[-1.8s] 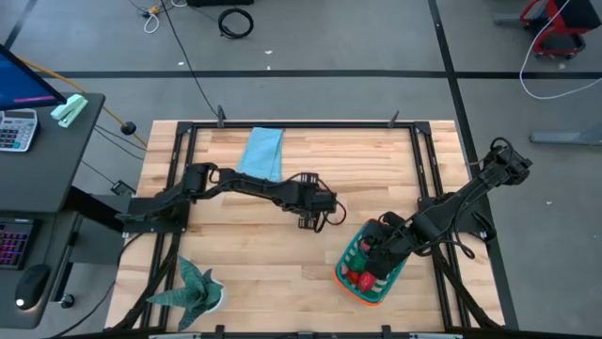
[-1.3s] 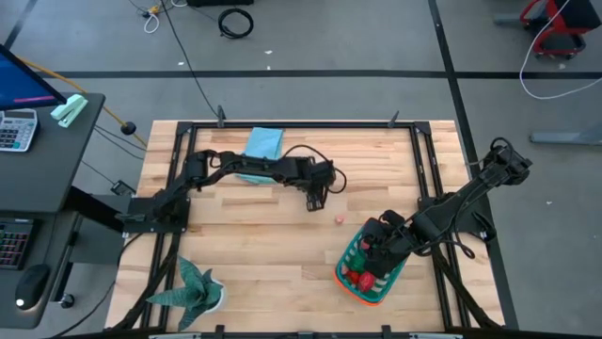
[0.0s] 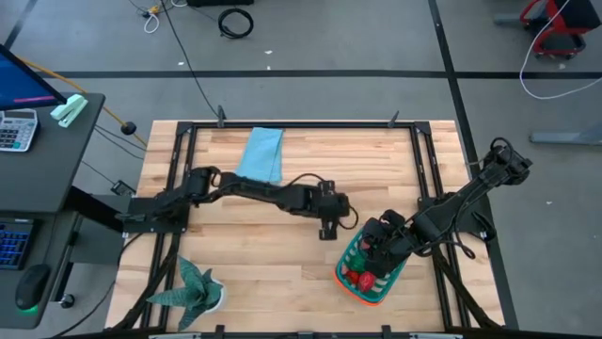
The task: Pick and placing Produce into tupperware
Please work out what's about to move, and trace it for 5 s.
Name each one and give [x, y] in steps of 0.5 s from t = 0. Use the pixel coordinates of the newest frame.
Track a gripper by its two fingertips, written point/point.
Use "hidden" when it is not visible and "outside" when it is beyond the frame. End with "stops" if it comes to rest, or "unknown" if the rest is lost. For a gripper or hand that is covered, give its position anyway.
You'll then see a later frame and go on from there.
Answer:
small pink fruit: hidden hidden hidden [339, 219] hidden hidden hidden hidden hidden hidden [369, 255]
robot's left gripper: [338, 211]/[338, 211] [367, 245]/[367, 246] [369, 260]/[368, 263] [376, 233]/[375, 249] [325, 161]/[326, 173] [283, 144]/[285, 155] [282, 136]/[283, 147] [281, 134]/[282, 142] stops
robot's right gripper: [365, 251]/[369, 241] [399, 279]/[403, 270] [392, 274]/[396, 264] [383, 262]/[386, 251] [367, 215]/[374, 207] [339, 212]/[344, 204] [337, 224]/[342, 217] [339, 223]/[343, 217] [341, 220]/[341, 219] [372, 238]/[372, 238] [371, 255]/[375, 247]

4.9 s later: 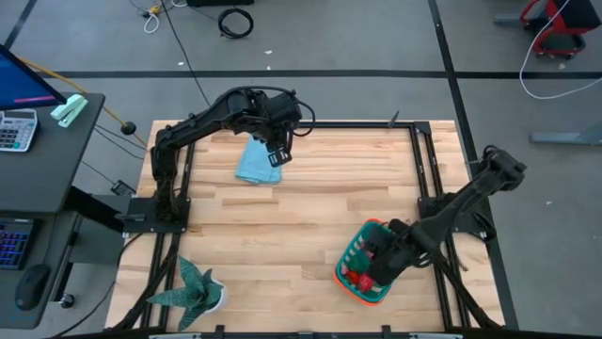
robot's left gripper: [281, 135]/[283, 142] [284, 137]/[287, 143] [265, 130]/[268, 137] [212, 140]/[216, 147] [235, 165]/[236, 171] [242, 182]/[242, 188] [242, 181]/[241, 187] [246, 182]/[246, 188] [241, 176]/[241, 181] [231, 176]/[231, 182] [232, 179]/[232, 185]
robot's right gripper: [373, 256]/[376, 250] [374, 244]/[377, 235] [393, 227]/[392, 218] [386, 236]/[382, 226] [393, 224]/[388, 214] [385, 226]/[379, 216] [377, 213]/[372, 204] [372, 211]/[368, 202] [375, 208]/[372, 200] stops

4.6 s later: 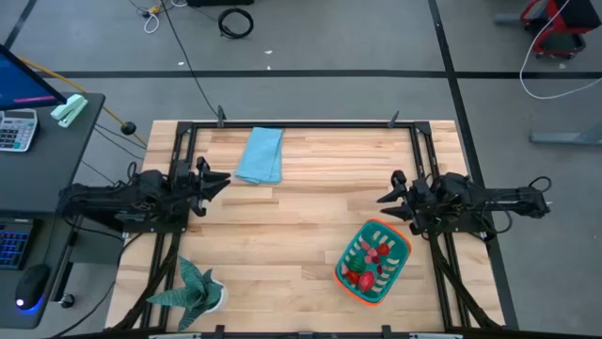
robot's left gripper: [230, 175]/[230, 181] [233, 180]/[233, 186] [236, 186]/[236, 192] [239, 194]/[240, 200] stops

